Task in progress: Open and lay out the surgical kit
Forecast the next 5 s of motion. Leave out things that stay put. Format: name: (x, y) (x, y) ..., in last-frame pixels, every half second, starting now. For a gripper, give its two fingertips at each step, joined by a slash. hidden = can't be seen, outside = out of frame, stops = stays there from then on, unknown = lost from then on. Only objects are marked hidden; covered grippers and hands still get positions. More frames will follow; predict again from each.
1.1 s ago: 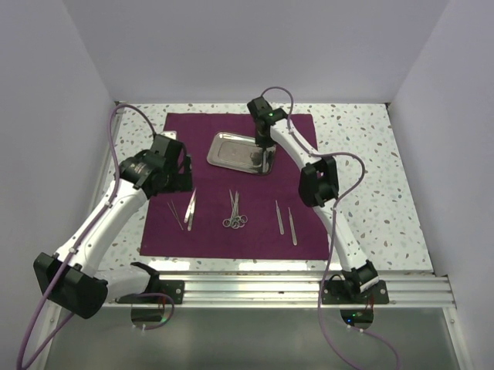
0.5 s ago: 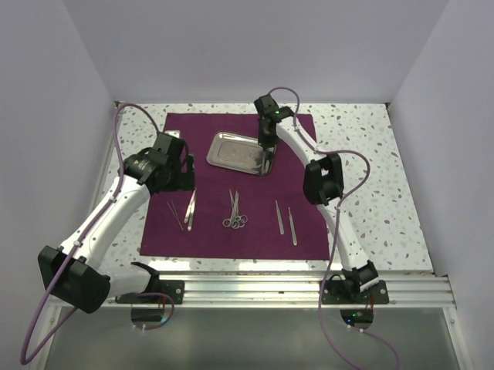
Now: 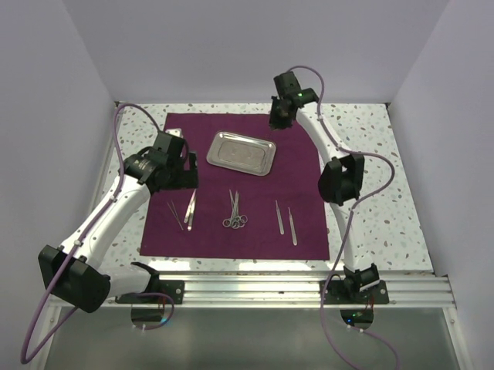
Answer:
steel scalpel handle: (263, 160) (263, 160) (264, 160) (265, 159) (266, 159) (264, 159) (264, 157) (271, 142) (286, 192) (288, 224) (289, 227)
robot's left gripper: (164, 185)/(193, 183) (167, 185)/(196, 183) (164, 187)/(193, 185) (162, 186)/(191, 186) (159, 187)/(188, 187) (158, 189)/(187, 189) (159, 187)/(188, 187) (162, 186)/(190, 185) (173, 169)/(201, 167) (180, 159)/(207, 157) (179, 159)/(207, 156)
robot's right gripper: (271, 129)/(271, 129) (260, 138)/(266, 139) (262, 148)/(268, 149) (264, 145)/(271, 146) (264, 144)/(269, 145) (264, 148)/(264, 148) (264, 149)/(264, 149) (273, 130)/(273, 130) (283, 186)/(283, 186) (283, 209)/(283, 209) (272, 195)/(296, 193)

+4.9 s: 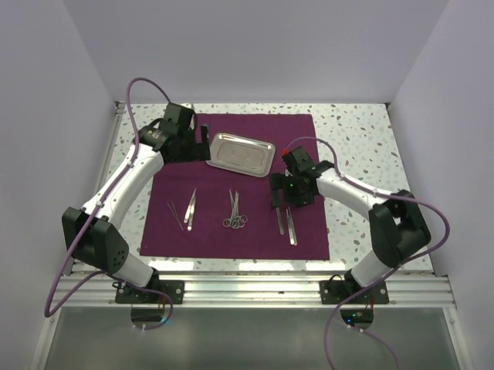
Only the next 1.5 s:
robot's left gripper: (180, 159)/(207, 157) (178, 147)/(206, 144) (172, 129)/(200, 123) (145, 128)/(175, 119)
robot's right gripper: (273, 206)/(296, 204) (278, 147)/(306, 145) (303, 150)/(333, 150) (305, 142)/(336, 144)

